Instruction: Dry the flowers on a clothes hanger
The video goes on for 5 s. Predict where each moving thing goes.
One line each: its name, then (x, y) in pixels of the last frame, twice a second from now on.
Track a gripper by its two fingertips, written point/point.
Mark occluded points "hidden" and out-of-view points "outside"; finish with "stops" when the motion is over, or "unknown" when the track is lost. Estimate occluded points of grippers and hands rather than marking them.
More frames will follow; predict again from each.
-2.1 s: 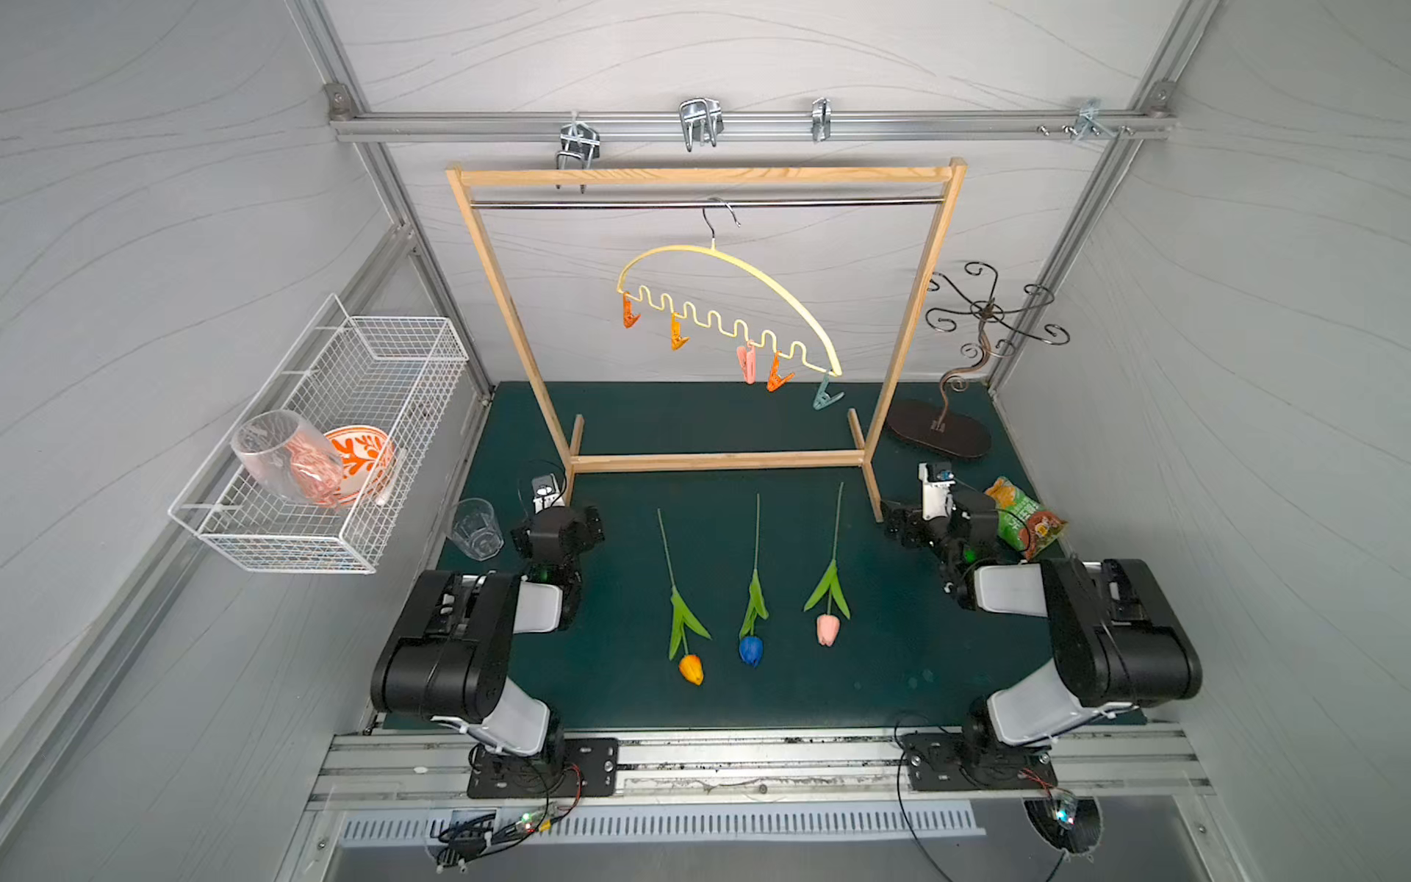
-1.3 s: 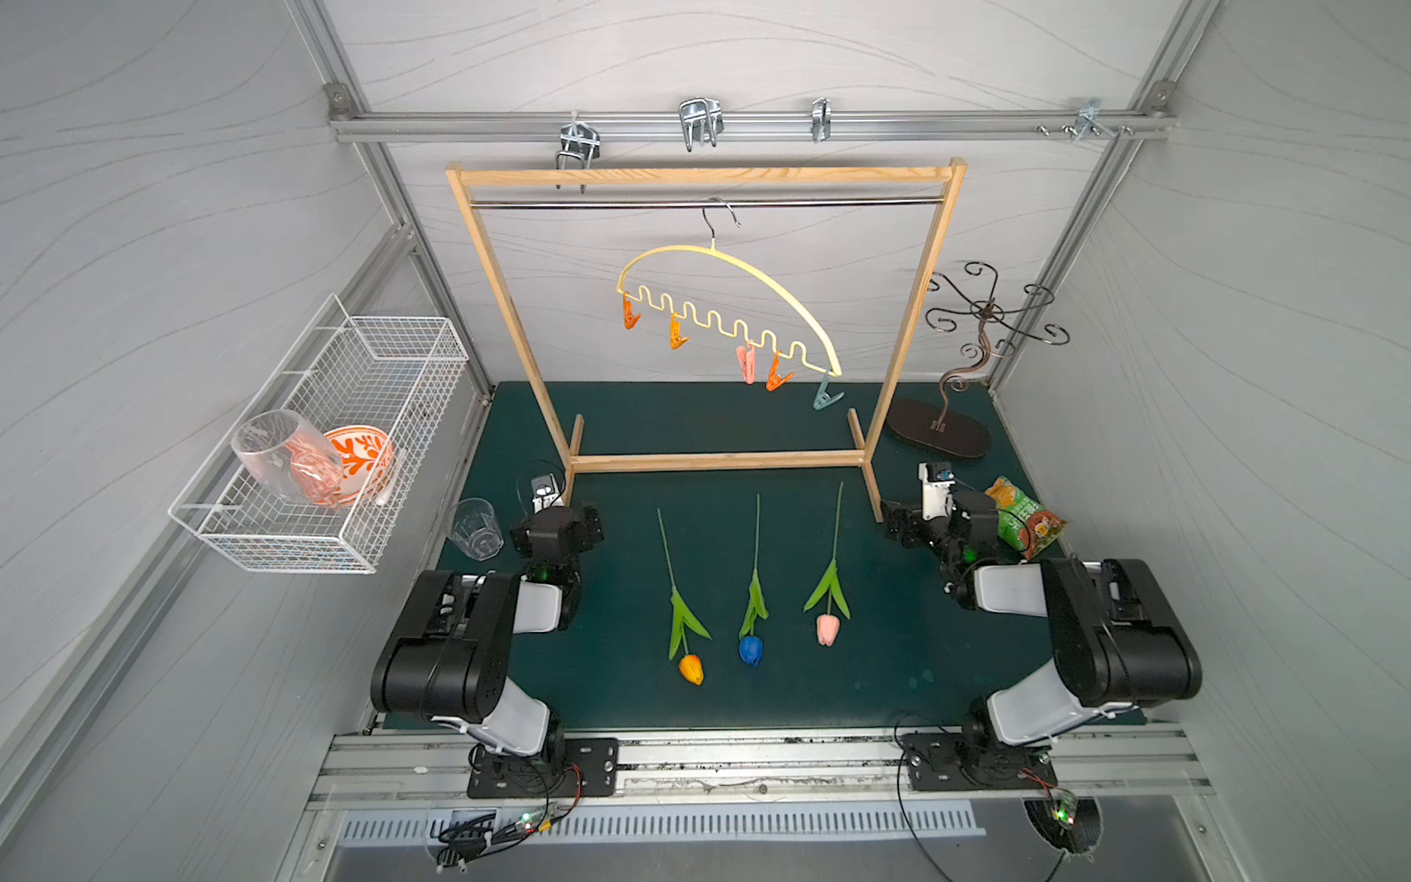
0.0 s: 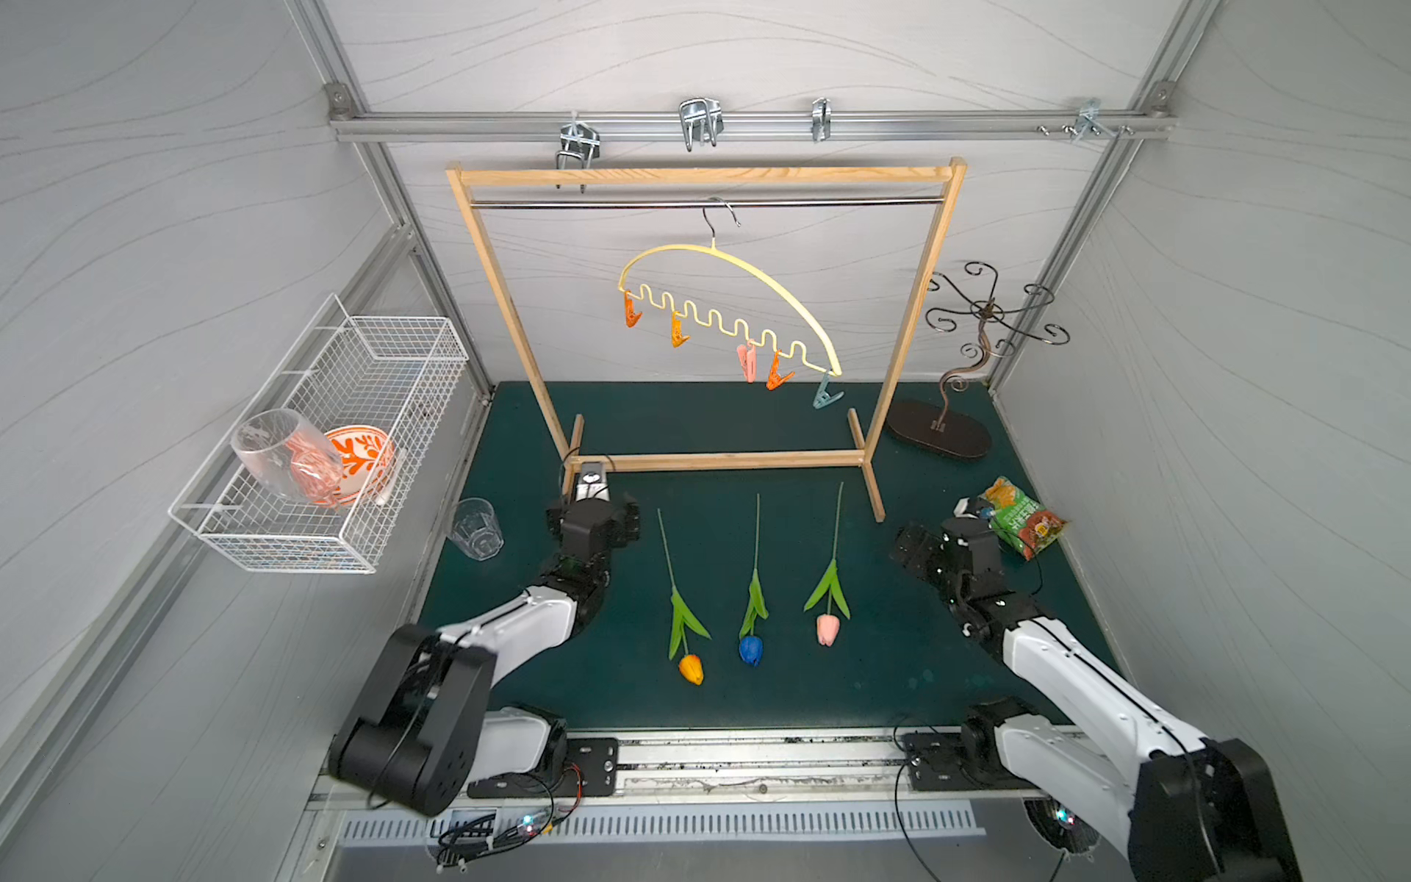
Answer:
pink tulip: (829, 587) (829, 587) (829, 587) (829, 587) (831, 572) (847, 562) (844, 551) stops
left gripper: (633, 505)/(637, 531) (714, 525)/(710, 553) (671, 527)/(676, 553) (628, 529)/(642, 553) (634, 524)/(649, 550) (743, 521)/(733, 551) (803, 483)/(782, 514) (820, 463)/(798, 489) (833, 440)/(813, 464) (838, 421)/(818, 449) (842, 408)/(822, 439)
right gripper: (900, 531)/(891, 556) (893, 531)/(884, 556) (855, 541)/(862, 553) (818, 551)/(840, 551) (827, 542)/(836, 542) (847, 533)/(851, 537) (842, 523)/(848, 527) stops

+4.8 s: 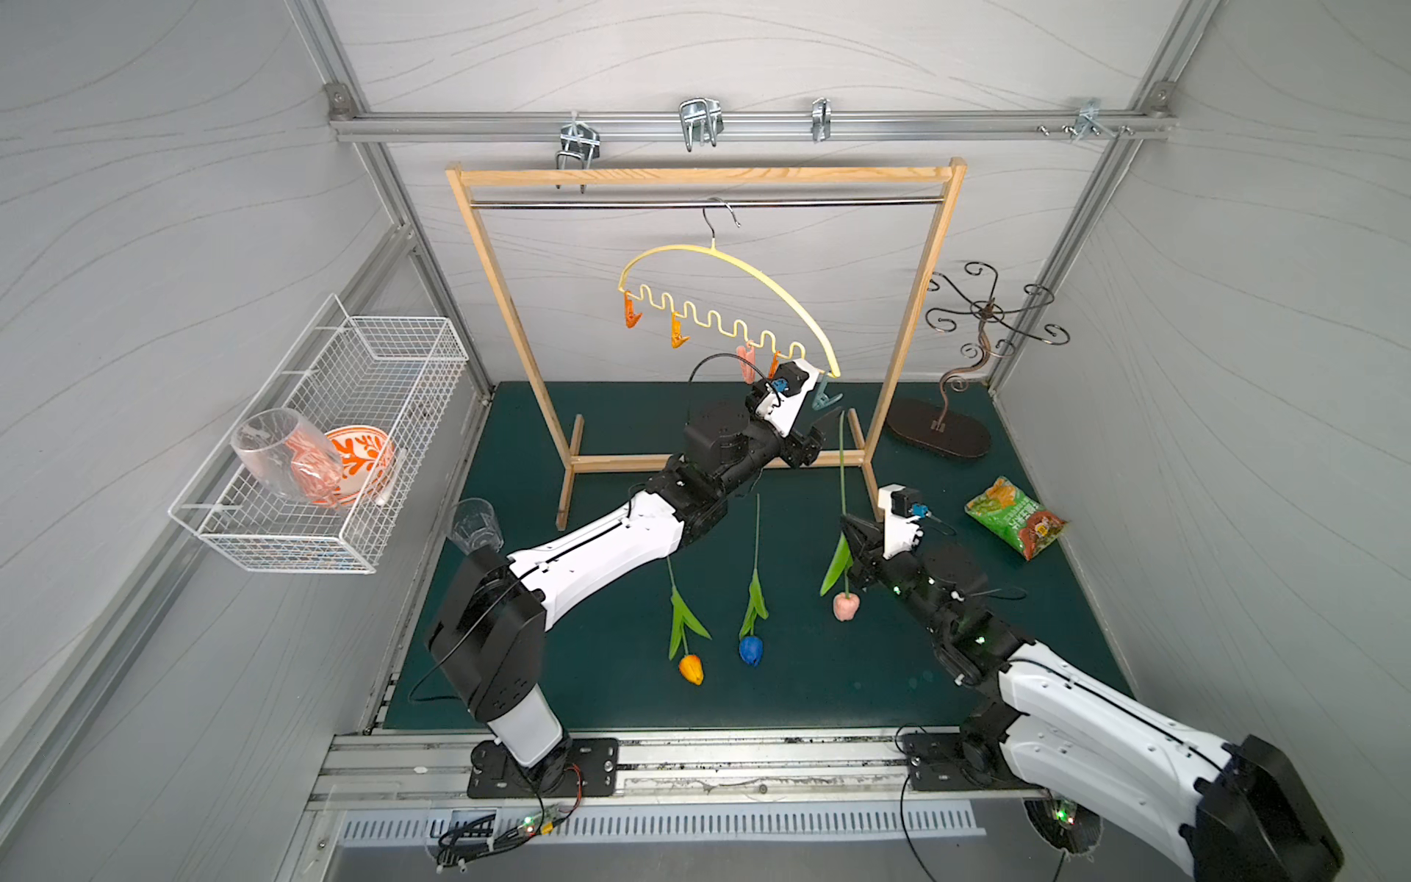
pink tulip: (842, 547) (842, 547) (842, 547) (842, 547) (842, 547) (828, 542) (811, 535) (794, 529) stops
right gripper: (840, 518)/(847, 523) (840, 518)/(847, 523) (840, 518)/(847, 523) (840, 518)/(847, 523) (840, 518)/(847, 523) (829, 509)/(835, 513) (814, 498)/(821, 501) (800, 487)/(807, 490) stops

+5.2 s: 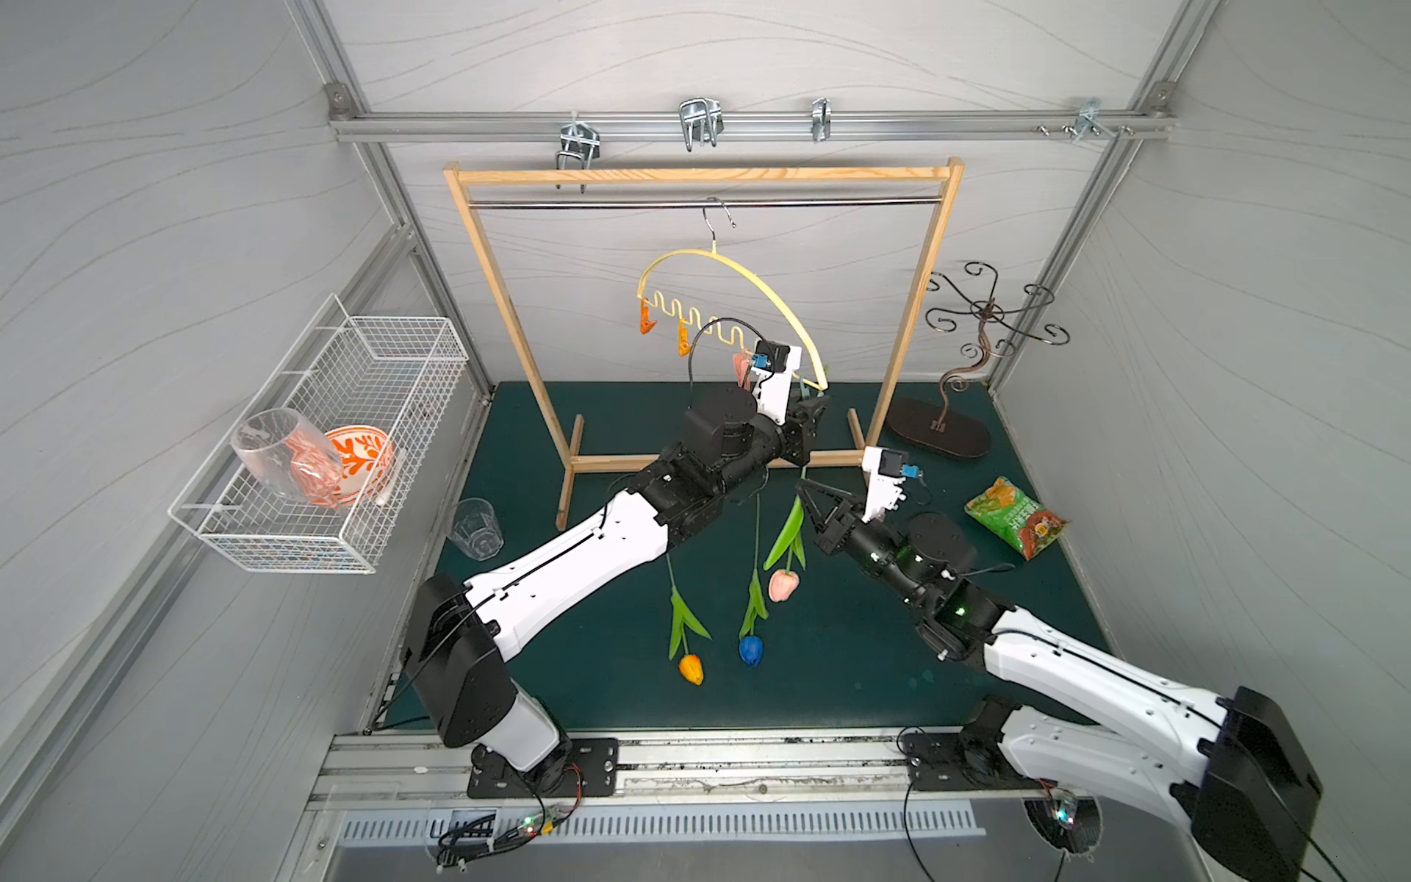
pink tulip: (791, 527) (794, 525) (767, 487) (766, 486) (763, 478) (756, 452) (754, 450) (752, 448) (758, 461) (766, 474) (767, 474)
blue tulip: (754, 602) (754, 602) (754, 602) (754, 602) (754, 602) (754, 602) (754, 602) (754, 602) (780, 600) (804, 599) (795, 601)
teal clothes peg: (811, 406) (802, 408) (780, 415) (784, 410) (784, 404) (774, 396) (774, 400) stops
left gripper: (822, 397)/(818, 415) (833, 406)/(802, 412) (818, 437)/(787, 443) (714, 493)/(709, 508) (630, 539)/(645, 561) (627, 543)/(641, 563) (632, 536)/(646, 557) (637, 530)/(652, 551) (639, 528)/(654, 549) (635, 526)/(649, 547) (626, 520)/(641, 543)
right gripper: (798, 483)/(805, 485) (796, 483)/(811, 478) (794, 476)/(814, 472) (801, 514)/(812, 527) (796, 546)/(802, 571) (754, 555)/(766, 571) (751, 561)/(763, 570) (748, 567)/(760, 569) (773, 566)/(783, 566) (793, 559)/(801, 561) (781, 551)/(786, 556)

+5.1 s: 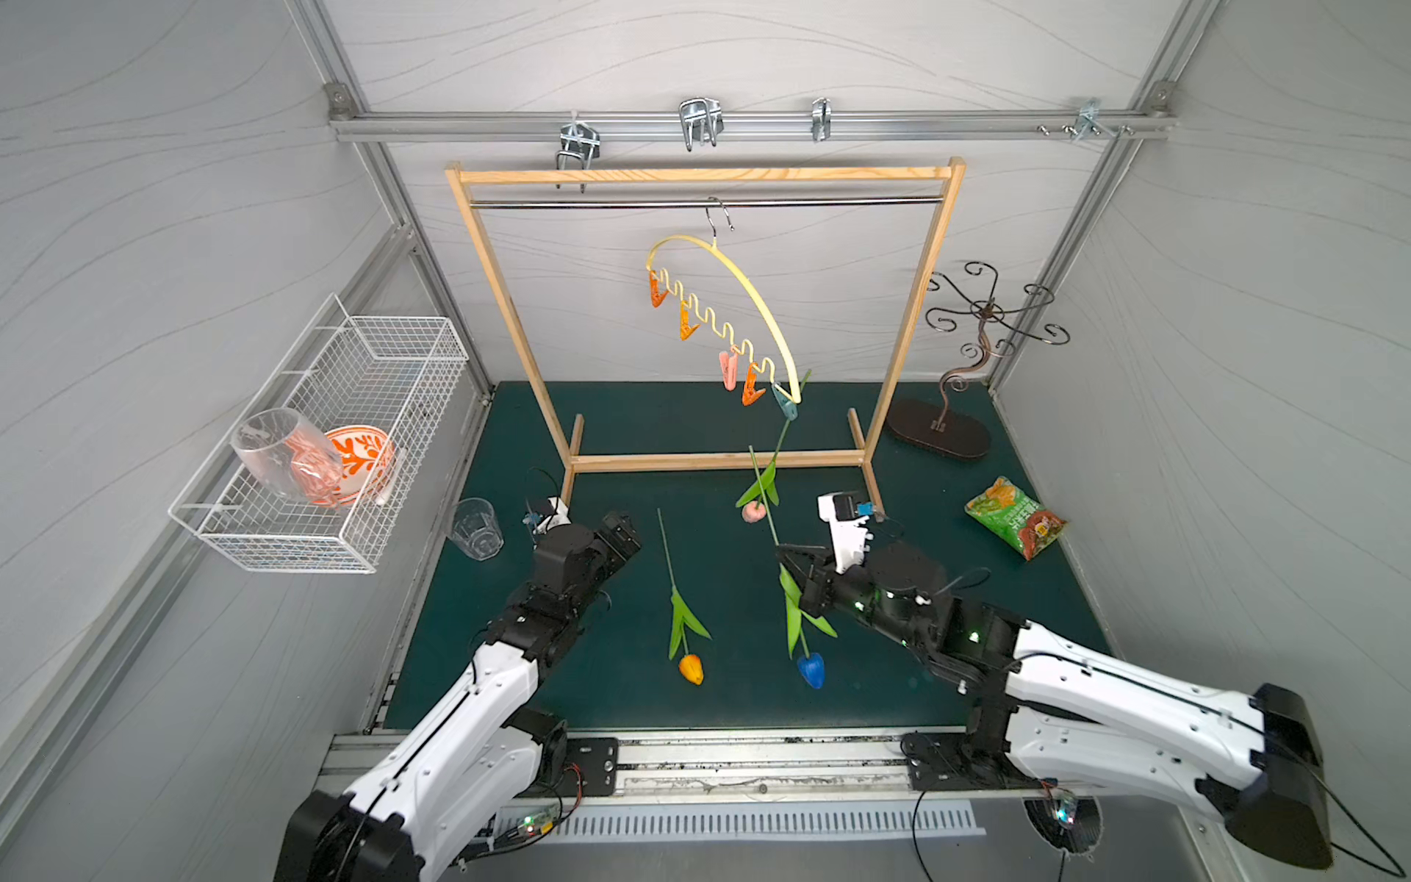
pink tulip: (767, 474) (762, 458) (782, 458) (777, 456) (772, 452) (778, 446) (779, 454) stops
blue tulip: (794, 602) (795, 561) (803, 543) (805, 539) (804, 536) stops
teal clothes peg: (785, 404) (785, 398) (808, 386) (807, 386) (804, 385) (808, 378) (803, 381) stops
left gripper: (624, 518)/(639, 542) (683, 463)/(670, 484) (743, 431)/(723, 454) (768, 418)/(748, 445) (776, 407)/(758, 436) (771, 393)/(757, 424) (776, 386)/(761, 415) (786, 385)/(769, 414) stops
right gripper: (778, 549)/(783, 556) (785, 508)/(789, 514) (796, 488)/(801, 495) (799, 485)/(804, 492) (799, 483)/(804, 489) stops

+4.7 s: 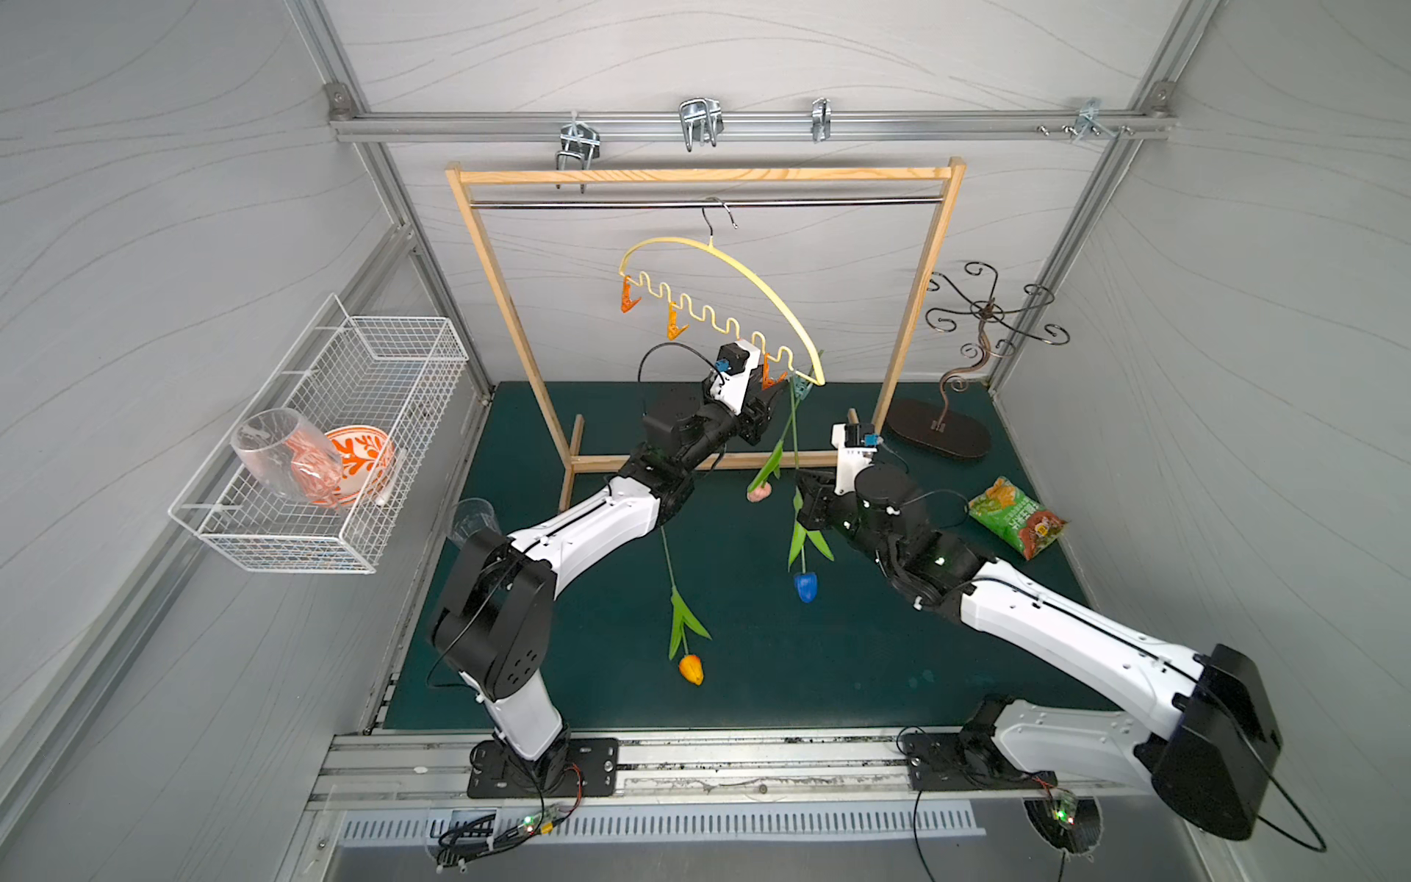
blue tulip: (802, 527) (802, 527) (802, 527) (802, 527) (802, 527) (803, 525) (805, 525) (801, 522) (784, 513) (776, 509) (771, 498)
right gripper: (796, 474)/(800, 481) (796, 474)/(800, 481) (796, 474)/(800, 481) (796, 474)/(800, 481) (796, 474)/(800, 481) (797, 471)/(801, 478) (798, 470)/(802, 476) (795, 469)/(799, 476) (782, 460)/(786, 467) (774, 453)/(778, 460) (770, 442)/(775, 447)

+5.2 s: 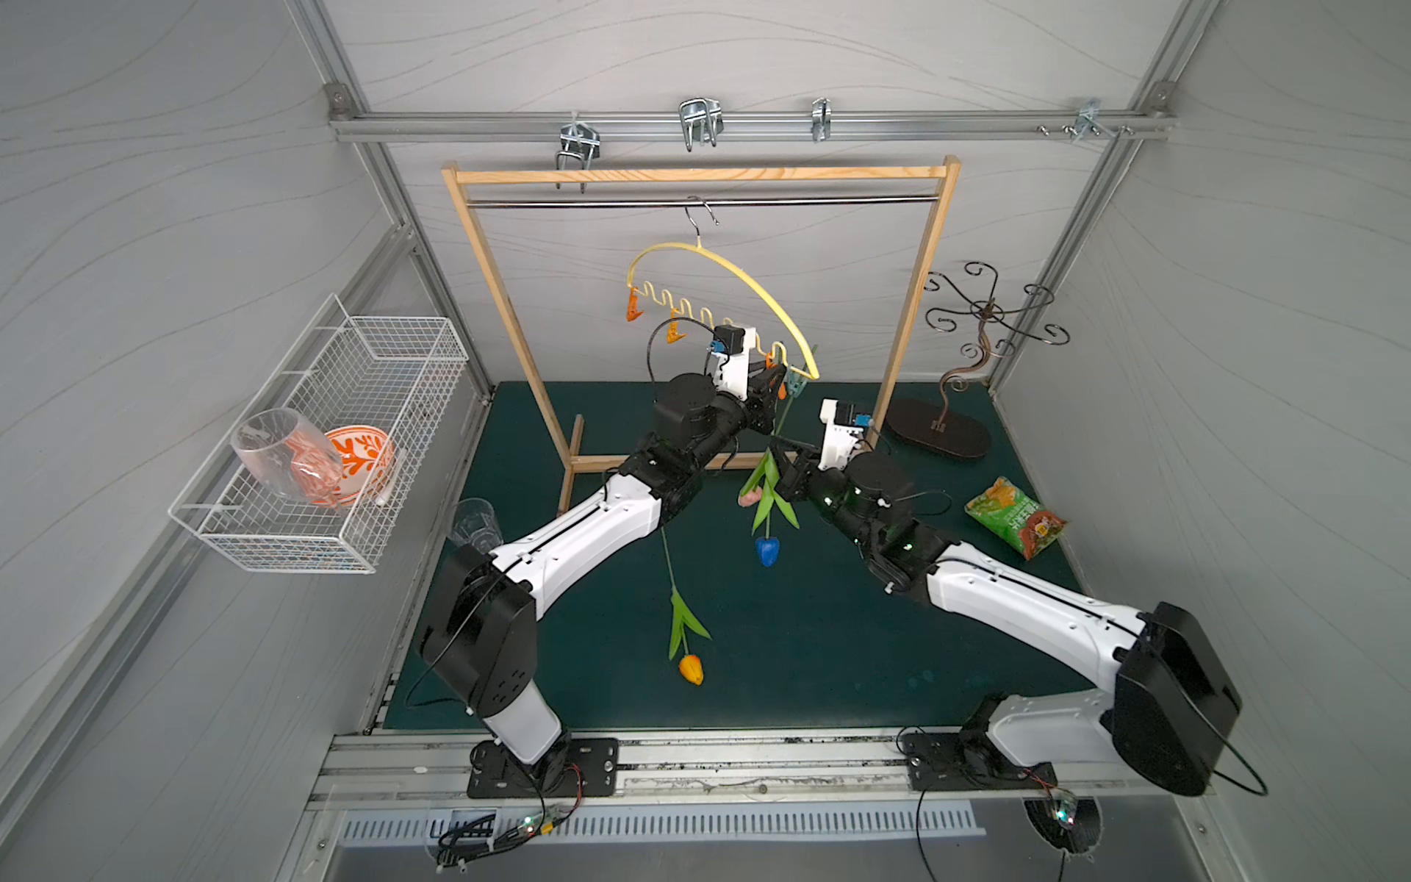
pink tulip: (765, 465) (772, 461) (767, 461) (762, 456) (748, 423) (762, 468) (763, 430) (728, 461) (721, 470) (698, 473) (675, 470)
blue tulip: (769, 494) (769, 494) (769, 496) (767, 494) hidden (739, 481) (741, 437) (706, 448) (708, 454) (696, 460) (679, 459)
yellow clip hanger: (717, 304) (709, 308) (711, 305) (705, 303) (691, 284) (696, 300) (701, 293) (700, 300) (703, 306) (697, 313) (692, 313)
teal clothes peg: (794, 386) (799, 385) (795, 390) (795, 385) (777, 371) (785, 390) (767, 384) (751, 406) (736, 408) (708, 418) (688, 419)
orange clothes peg: (776, 377) (772, 376) (764, 373) (759, 371) (752, 354) (757, 376) (745, 368) (734, 384) (721, 379) (706, 394) (692, 392)
left gripper: (785, 368)/(774, 384) (785, 369)/(773, 384) (785, 371)/(768, 385) (785, 374)/(761, 390) (777, 383)/(750, 401) (760, 398)/(737, 418) (703, 434)/(694, 461) (655, 502)/(663, 529) (622, 558)/(633, 580) (610, 556)/(619, 578) (606, 556)/(615, 578)
right gripper: (769, 439)/(774, 443) (769, 440)/(775, 442) (766, 446)/(778, 439) (761, 449)/(778, 440) (761, 454)/(778, 445) (762, 452)/(780, 444) (774, 426)/(787, 417) (761, 471)/(773, 472) (703, 569)/(719, 584) (666, 584)/(687, 595) (661, 602)/(679, 600)

